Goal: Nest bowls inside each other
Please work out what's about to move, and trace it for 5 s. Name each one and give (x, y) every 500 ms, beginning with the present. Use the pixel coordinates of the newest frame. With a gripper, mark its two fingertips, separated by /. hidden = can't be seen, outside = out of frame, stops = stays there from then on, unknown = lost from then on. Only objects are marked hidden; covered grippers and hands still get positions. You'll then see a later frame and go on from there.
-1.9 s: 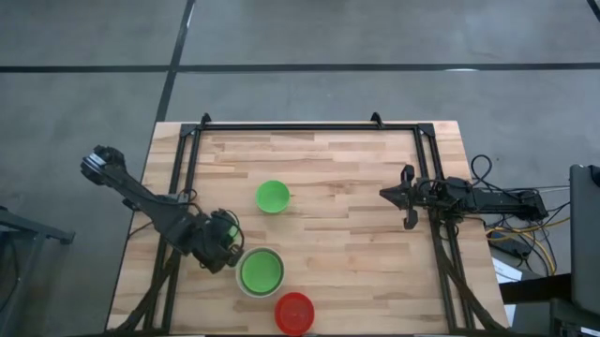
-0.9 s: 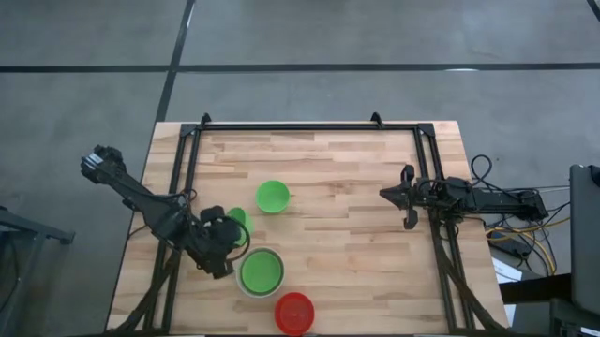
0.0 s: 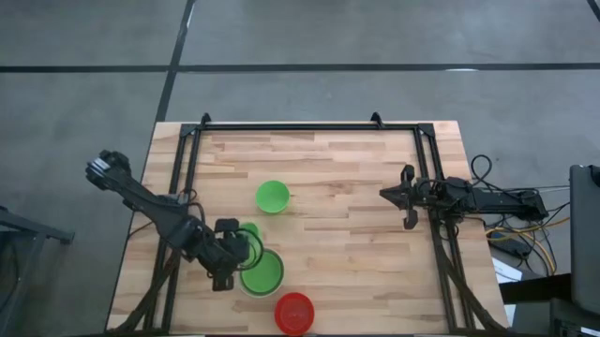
green bowl: (244, 242) (250, 253) (255, 263) (259, 270) (262, 267) (263, 266) (263, 266) (263, 266) stops
left gripper: (233, 257)/(236, 254) (238, 267)/(241, 263) (244, 277)/(246, 273) (247, 283)/(250, 280) (250, 281)/(253, 278) (251, 281)/(254, 277) (251, 281)/(255, 276) (251, 282)/(256, 275) (251, 282)/(258, 271) (251, 279)/(259, 266) (256, 268)/(262, 254)

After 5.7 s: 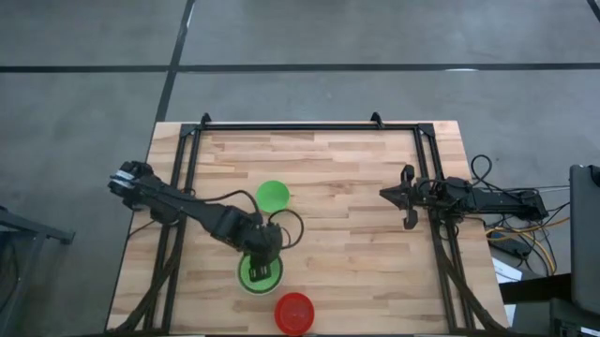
left gripper: (263, 251)/(266, 236) (271, 238)/(268, 223) (276, 227)/(270, 213) (277, 218)/(271, 204) (279, 209)/(272, 195) (280, 199)/(273, 186) (280, 197)/(273, 183) stops

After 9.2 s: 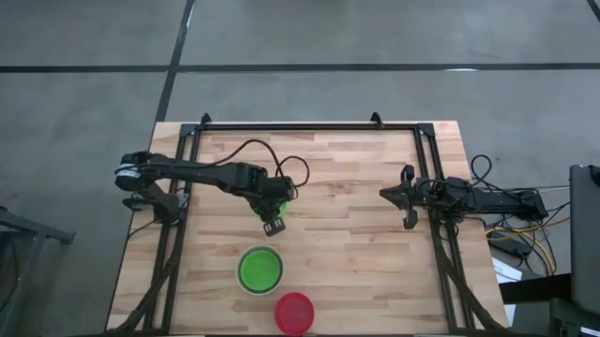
green bowl: (270, 203) (268, 217) (263, 229) (258, 239) (254, 248) (256, 257) (259, 262) (261, 263) stops
left gripper: (277, 191)/(277, 187) (276, 207)/(275, 203) (270, 221)/(269, 217) (264, 233)/(263, 229) (256, 248)/(256, 244) (253, 260)/(253, 257) (255, 267)/(255, 263) (257, 270)/(257, 267) (259, 273)/(259, 268) (258, 276)/(260, 268) (258, 278)/(260, 267)

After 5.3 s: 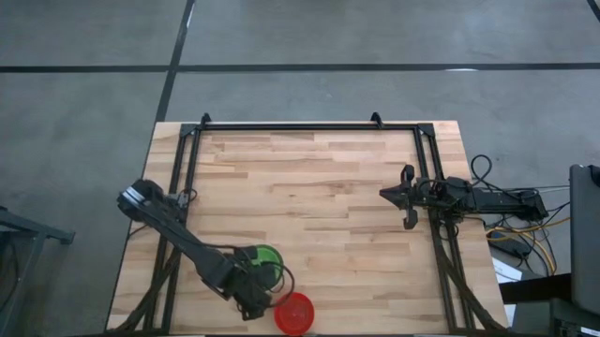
left gripper: (258, 280)/(261, 267) (256, 279)/(259, 266) (254, 280)/(258, 266) (253, 287)/(258, 273) (255, 290)/(258, 276) (262, 294)/(261, 280) (267, 299)/(266, 285) (266, 303)/(267, 289) (269, 307)/(272, 294) (273, 311)/(277, 298) (276, 314)/(282, 301)

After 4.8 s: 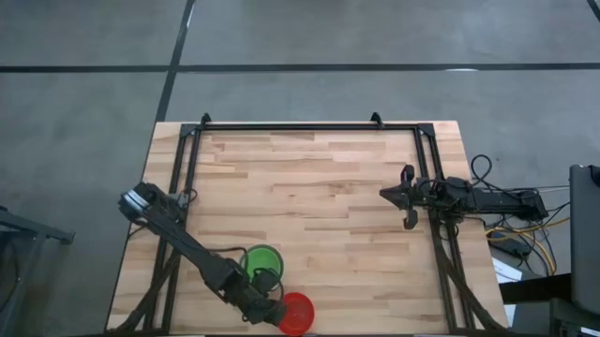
green bowl: (260, 270) (260, 269) (261, 268) (263, 263) (265, 259) stops
red bowl: (294, 314) (294, 314) (294, 314) (294, 314) (294, 314) (294, 314) (292, 315) (288, 318) (283, 320) stops
left gripper: (275, 314)/(280, 301) (277, 316)/(284, 303) (279, 318)/(287, 305) (279, 319)/(288, 306) (280, 318)/(288, 307) (281, 316)/(287, 309) (282, 315)/(285, 311) (278, 316)/(282, 313) (274, 317)/(278, 313) stops

